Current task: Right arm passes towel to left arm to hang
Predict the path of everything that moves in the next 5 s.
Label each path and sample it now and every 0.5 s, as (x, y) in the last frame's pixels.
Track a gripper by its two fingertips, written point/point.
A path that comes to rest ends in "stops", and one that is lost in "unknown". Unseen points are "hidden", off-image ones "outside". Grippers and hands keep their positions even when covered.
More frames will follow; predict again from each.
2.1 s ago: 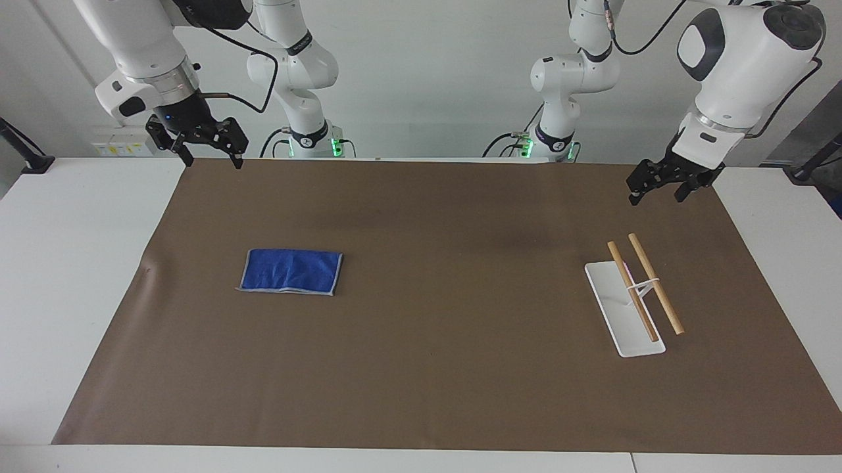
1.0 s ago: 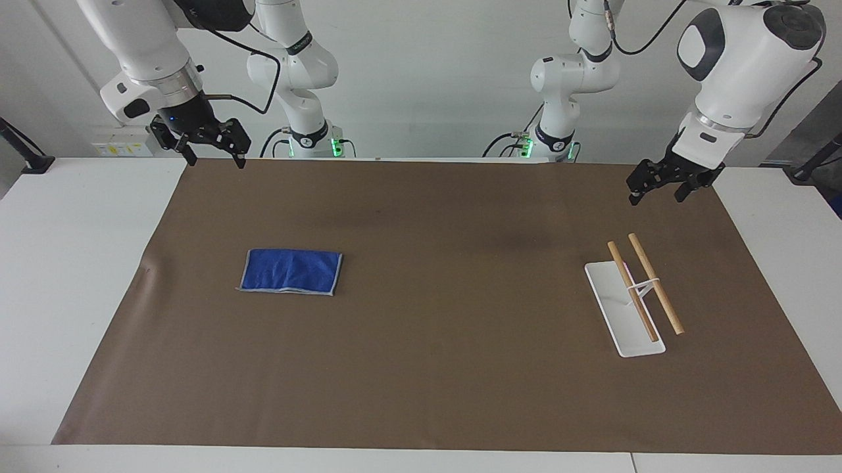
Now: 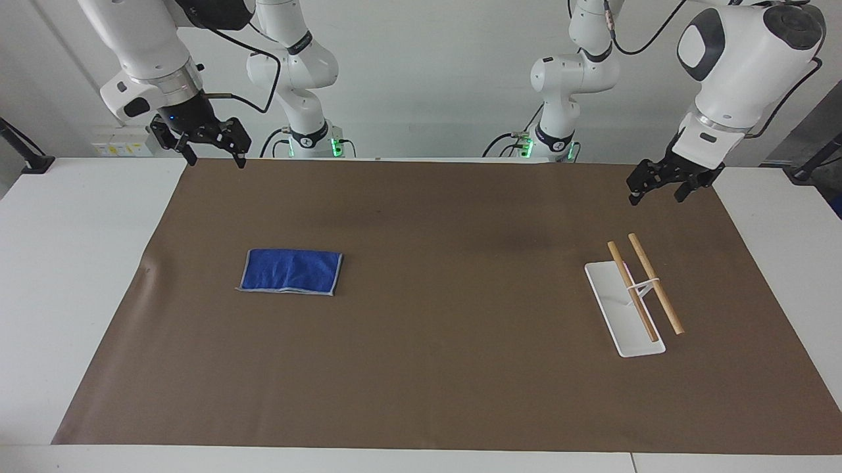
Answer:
blue towel: (291, 272) (291, 272) (291, 272) (291, 272) (291, 272) (291, 272) (293, 273) (298, 274) (306, 274) (328, 258) (360, 243)
robot's right gripper: (195, 162)/(241, 164) (195, 165)/(240, 167) (213, 213)/(256, 215) (240, 254)/(278, 252) (256, 266)/(292, 265) (264, 267)/(297, 264) (275, 268)/(289, 268) (284, 266)/(286, 266) (292, 258)/(295, 258) (318, 239)/(320, 239) (352, 226)/(354, 227)

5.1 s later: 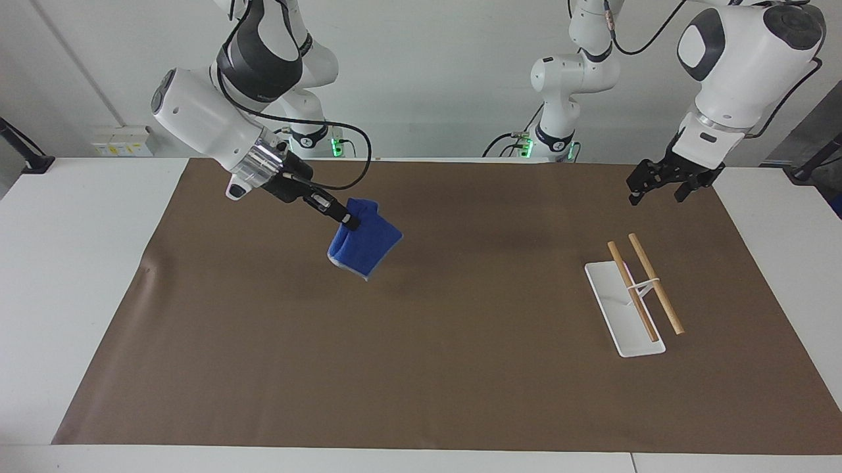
blue towel: (364, 240) (417, 243) (455, 247) (465, 246) (474, 247) (481, 246) (484, 243) (485, 247) (515, 265) (563, 284) (631, 301)
robot's left gripper: (636, 202)/(678, 198) (631, 201)/(673, 198) (579, 214)/(612, 203) (555, 241)/(566, 226) (536, 250)/(533, 235) (517, 262)/(510, 247) (520, 272)/(515, 259) (519, 271)/(519, 271) (536, 277)/(536, 277) (598, 293)/(598, 292) (665, 298)/(665, 298)
robot's right gripper: (356, 225)/(358, 226) (403, 231)/(404, 233) (451, 232)/(451, 233) (452, 234)/(452, 236) (459, 236)/(458, 238) (474, 229)/(474, 230) (475, 228)/(475, 230) (475, 229)/(474, 231) (475, 228)/(473, 233) (434, 246)/(438, 253) (378, 269)/(405, 269)

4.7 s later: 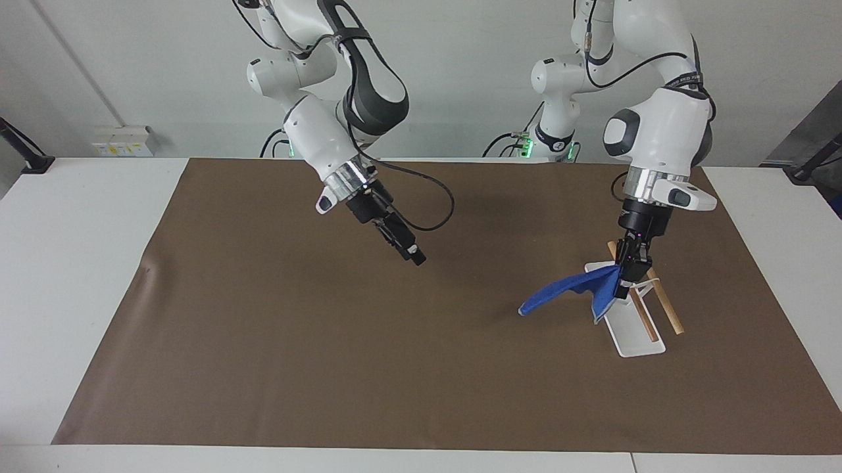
blue towel: (581, 289) (644, 303) (660, 301) (662, 301) (658, 304) (648, 305) (645, 305) (645, 308) stops
robot's left gripper: (621, 297)/(621, 296) (684, 296)/(684, 296) (719, 285)/(719, 285) (728, 281)/(728, 280) (714, 292)/(714, 292) (692, 299)/(692, 299) (691, 300)/(691, 300) (688, 306)/(688, 305) (687, 311)/(688, 307) (709, 321)/(713, 298) (733, 319)/(736, 291)
robot's right gripper: (411, 258)/(422, 262) (357, 270)/(390, 270) (294, 250)/(335, 254) (248, 209)/(289, 217) (200, 184)/(243, 191) (187, 159)/(230, 167) (194, 157)/(238, 164) (196, 156)/(240, 163) (196, 156)/(241, 160) (195, 154)/(240, 158) (195, 161)/(240, 166)

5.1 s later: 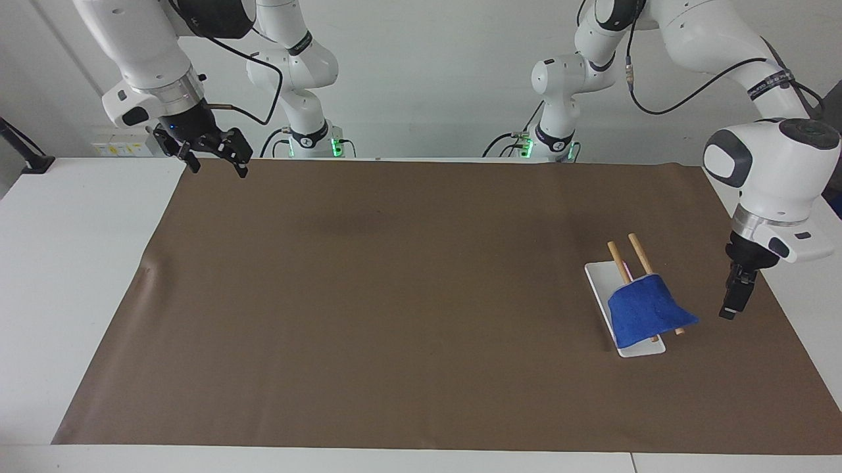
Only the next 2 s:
robot's left gripper: (728, 315)/(733, 287) (661, 271)/(689, 249) (667, 194)/(708, 182) (668, 186)/(710, 174) (667, 187)/(711, 180)

